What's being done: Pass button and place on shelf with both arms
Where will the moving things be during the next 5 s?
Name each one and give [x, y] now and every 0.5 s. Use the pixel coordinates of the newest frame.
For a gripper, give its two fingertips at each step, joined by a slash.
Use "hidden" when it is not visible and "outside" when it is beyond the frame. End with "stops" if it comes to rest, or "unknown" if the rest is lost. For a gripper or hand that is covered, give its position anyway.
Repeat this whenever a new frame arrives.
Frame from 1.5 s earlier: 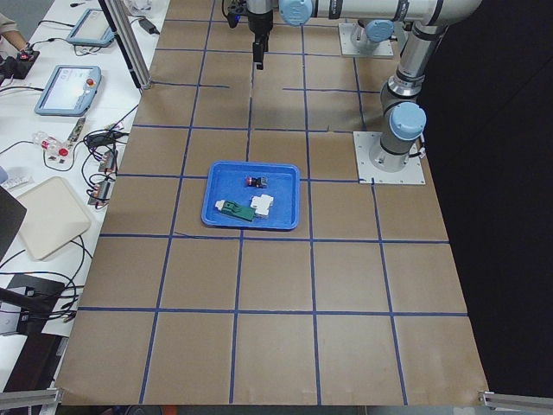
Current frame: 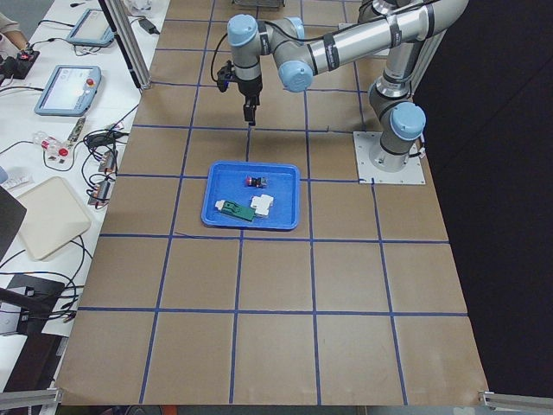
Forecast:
red and black push button: [257, 182] [257, 182] [257, 182] [255, 175] [251, 147] [246, 120] [246, 85] [251, 54] [254, 42] hidden hidden
robot's left gripper: [254, 136]/[259, 118] [260, 172]/[265, 153] [265, 188]/[269, 170] [266, 188]/[268, 174] [261, 182]/[263, 174] [244, 140]/[250, 133] [244, 88]/[253, 85] [248, 59]/[257, 59] [251, 41]/[260, 44] [250, 24]/[259, 27] [248, 9]/[257, 11]

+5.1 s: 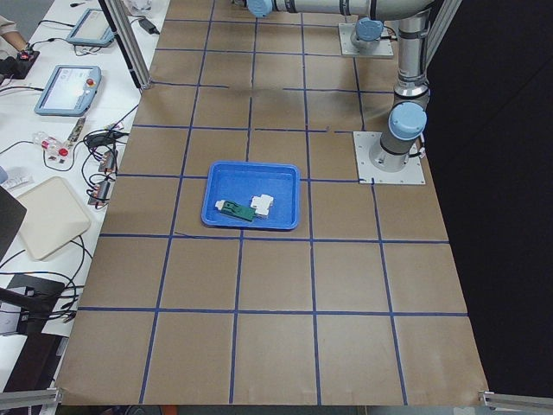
robot's left gripper: [248, 8]/[257, 10] [248, 7]/[257, 10] [249, 7]/[258, 10] [249, 8]/[258, 10] [249, 7]/[258, 10] [249, 6]/[258, 9] [248, 6]/[257, 9] [248, 6]/[257, 9] [245, 4]/[261, 8] [239, 8]/[261, 13] [229, 28]/[252, 29]

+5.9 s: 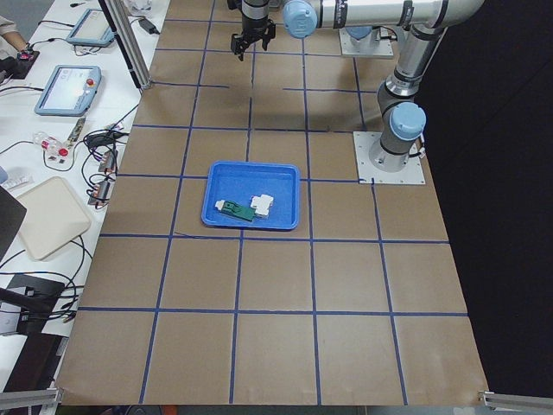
robot's left gripper: [242, 59]/[264, 50] [254, 72]/[268, 57] [262, 76]/[267, 59] [264, 77]/[263, 59] stops

